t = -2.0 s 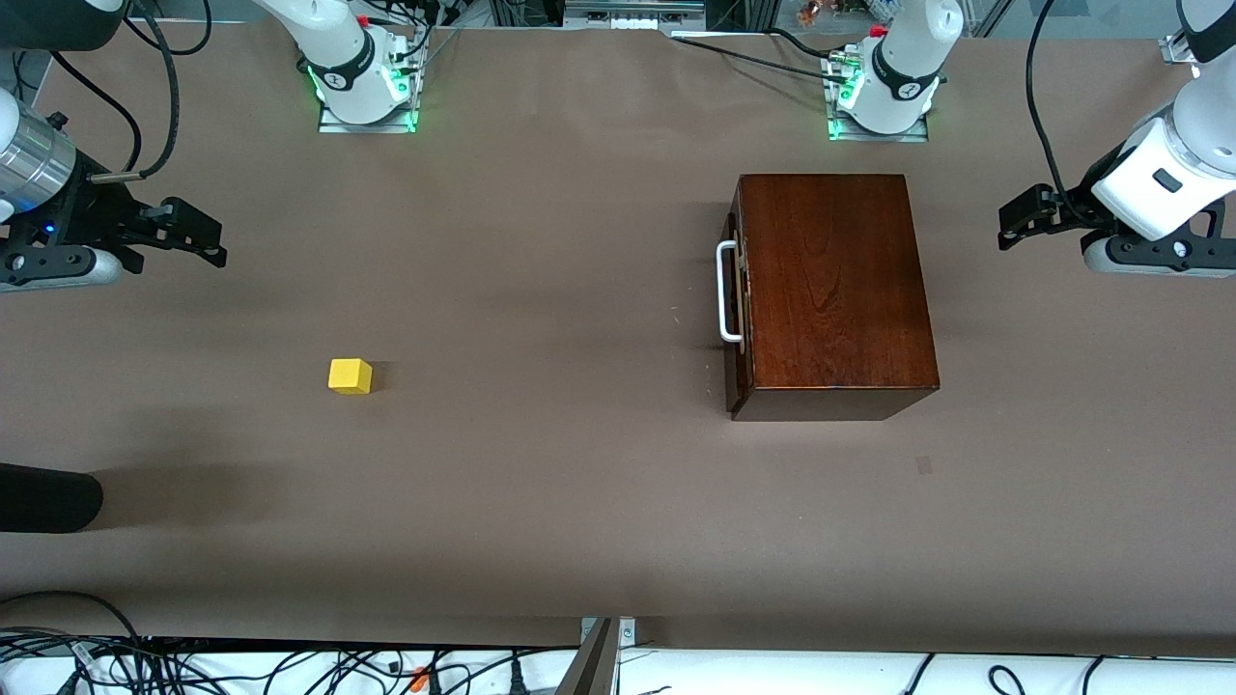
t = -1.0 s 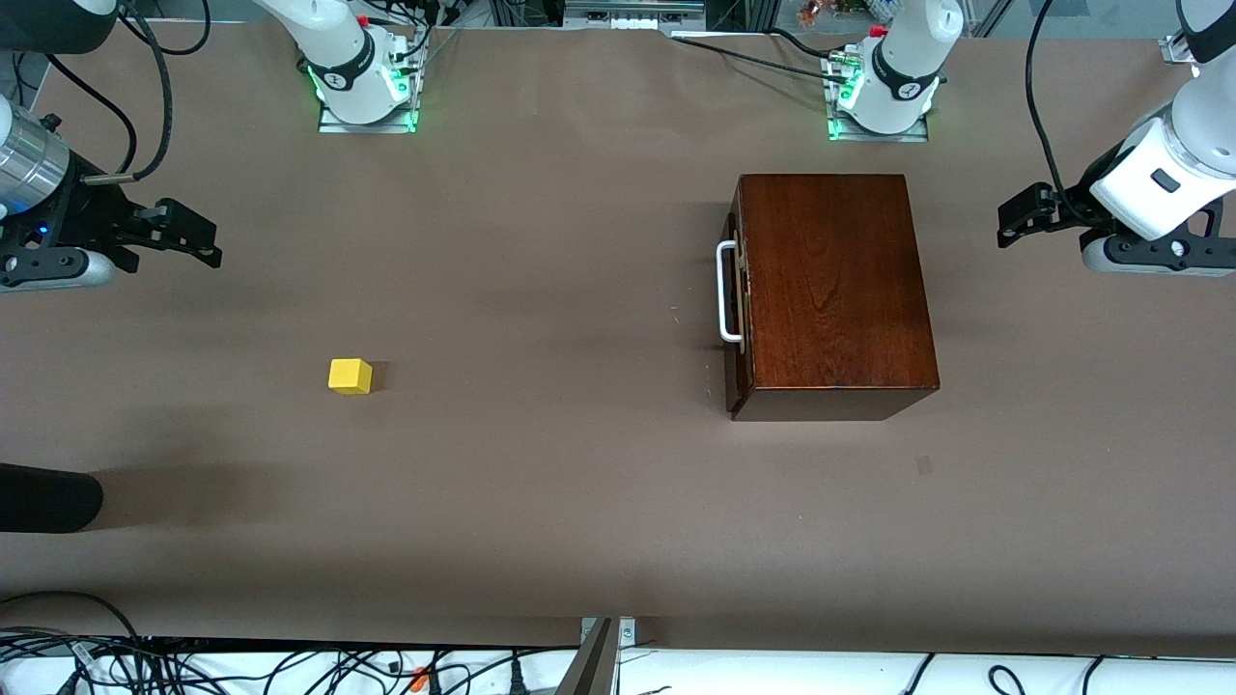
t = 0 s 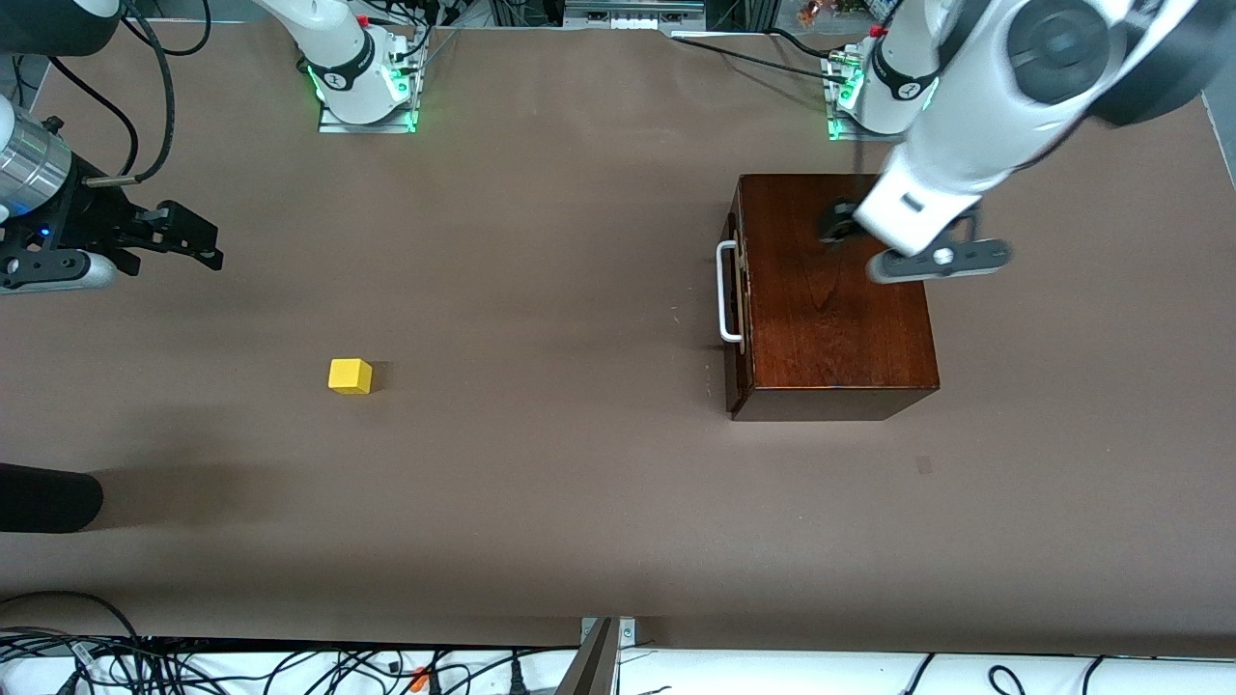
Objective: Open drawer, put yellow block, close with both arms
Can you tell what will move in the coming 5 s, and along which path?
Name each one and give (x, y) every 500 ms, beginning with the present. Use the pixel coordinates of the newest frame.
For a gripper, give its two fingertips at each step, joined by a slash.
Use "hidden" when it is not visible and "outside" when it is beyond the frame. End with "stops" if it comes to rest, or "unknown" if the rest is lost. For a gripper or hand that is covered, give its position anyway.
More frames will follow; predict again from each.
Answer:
yellow block: (350, 376) (350, 376) (350, 376) (350, 376) (350, 376) (350, 376) (350, 376) (349, 376) (344, 382) (328, 388) (304, 378)
wooden drawer with white handle: (811, 293) (811, 293) (811, 293) (811, 293) (811, 293) (810, 293) (808, 293) (802, 293) (791, 293) (780, 293) (770, 293)
robot's left gripper: (829, 243)/(900, 236) (705, 269)/(770, 258) (670, 292)/(727, 280) (678, 305)/(731, 295) (676, 309)/(729, 299) (675, 308)/(726, 299) (673, 310)/(724, 300) (659, 309)/(711, 299) (648, 309)/(700, 298) (635, 308)/(687, 298) (623, 307)/(676, 297)
robot's right gripper: (140, 268)/(216, 263) (157, 288)/(231, 283) (196, 313)/(265, 309) (231, 337)/(294, 334) (280, 362)/(335, 359) (307, 364)/(358, 364) (314, 363)/(363, 363) (324, 368)/(362, 369) (329, 371)/(358, 371) (313, 379)/(343, 379) (286, 369)/(320, 365)

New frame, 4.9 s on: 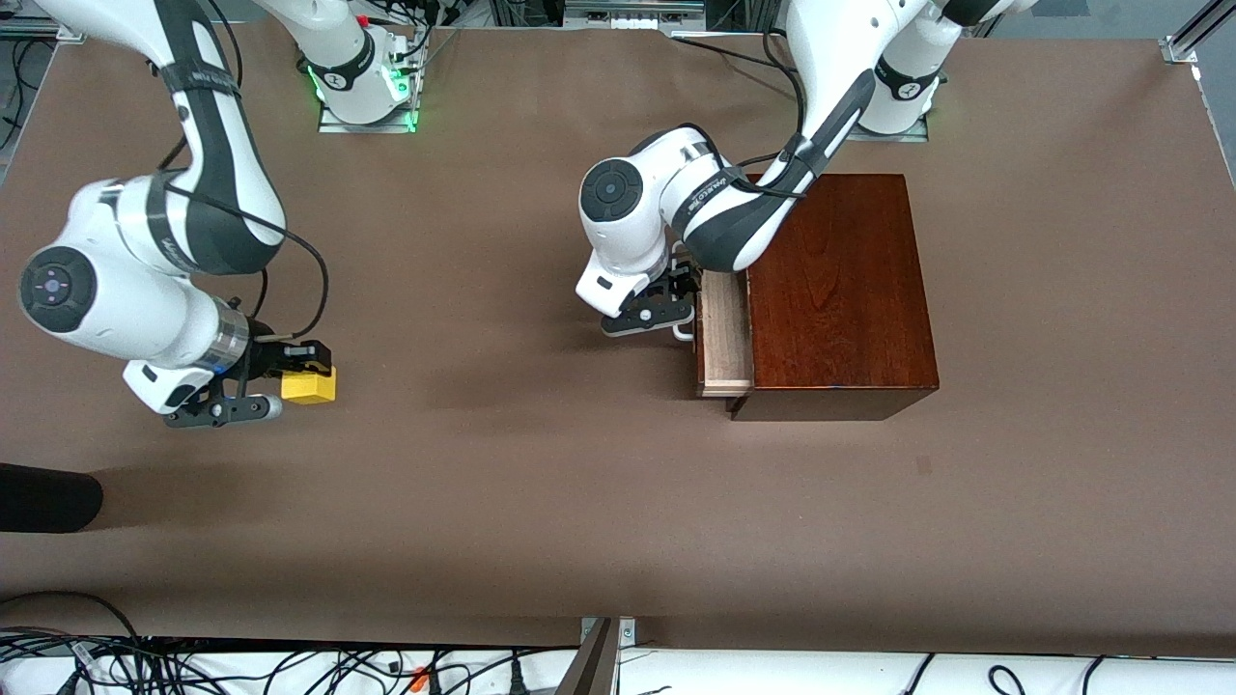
yellow block: (309, 382) (286, 364) (274, 359) (268, 359) (324, 344) (457, 308) (635, 247) (712, 247) (714, 255) (712, 263) (715, 270)
robot's left gripper: (625, 307)/(677, 297) (621, 306)/(674, 296) (615, 296)/(669, 285) (659, 265)/(723, 256) (838, 260)/(915, 261) (969, 247)/(1049, 256) (1019, 240)/(1098, 245) stops
robot's right gripper: (291, 374)/(325, 371) (260, 352)/(297, 344) (260, 351)/(297, 342) (244, 353)/(283, 344) (262, 346)/(301, 336) (434, 308)/(468, 287) (613, 256)/(635, 228) (702, 259)/(715, 232) (699, 267)/(708, 241) (700, 273)/(703, 246) (704, 281)/(702, 254)

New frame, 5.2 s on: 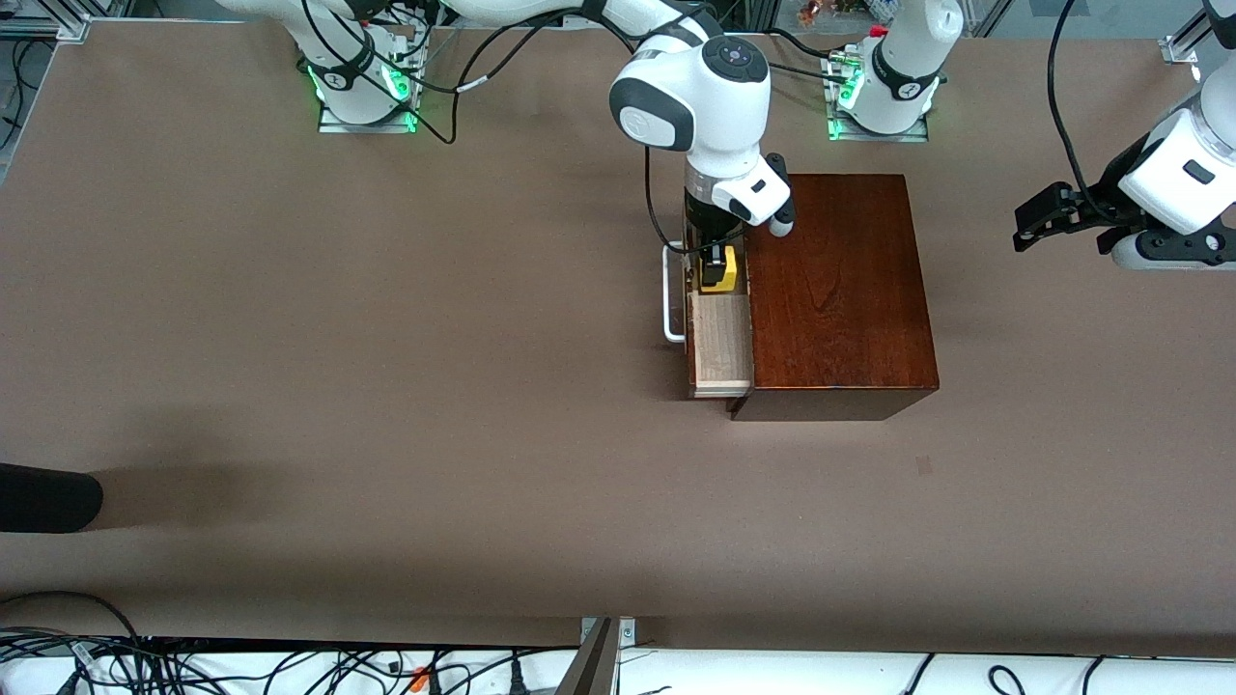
robot's left gripper: (1019, 244)/(1097, 245) (1018, 244)/(1096, 245) (1017, 241)/(1095, 242) (1015, 240)/(1093, 241) (1014, 239)/(1092, 241) (1011, 237)/(1089, 239) (902, 215)/(971, 236) (739, 191)/(788, 236) (632, 229)/(649, 285) (622, 251)/(625, 304) (653, 262)/(652, 314)
robot's right gripper: (708, 285)/(706, 258) (709, 292)/(706, 266) (707, 295)/(704, 269) (706, 300)/(702, 263) (688, 288)/(688, 237) (543, 296)/(573, 235) (299, 298)/(373, 251) (186, 276)/(260, 247) (172, 258)/(246, 239) (154, 252)/(228, 234) (136, 254)/(215, 238)

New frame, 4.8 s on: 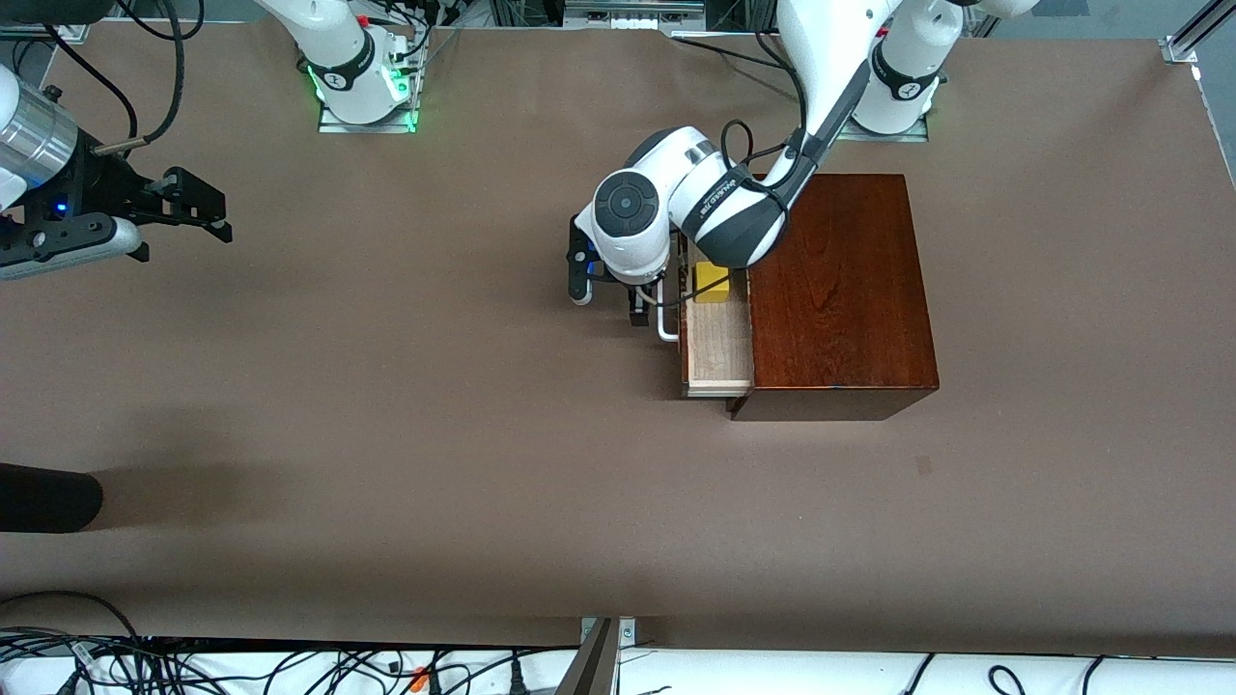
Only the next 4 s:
wooden drawer with white handle: (755, 293) (773, 293) (807, 293) stops
robot's left gripper: (642, 260)/(642, 312) (666, 263)/(664, 315) (709, 272)/(709, 326) (711, 275)/(711, 329) (686, 259)/(699, 316) (770, 248)/(813, 300) (894, 251)/(955, 295) (1029, 260)/(1112, 283) (1026, 240)/(1105, 245)
robot's right gripper: (150, 254)/(225, 236) (124, 254)/(205, 237) (122, 252)/(202, 242) (127, 242)/(205, 237) stops

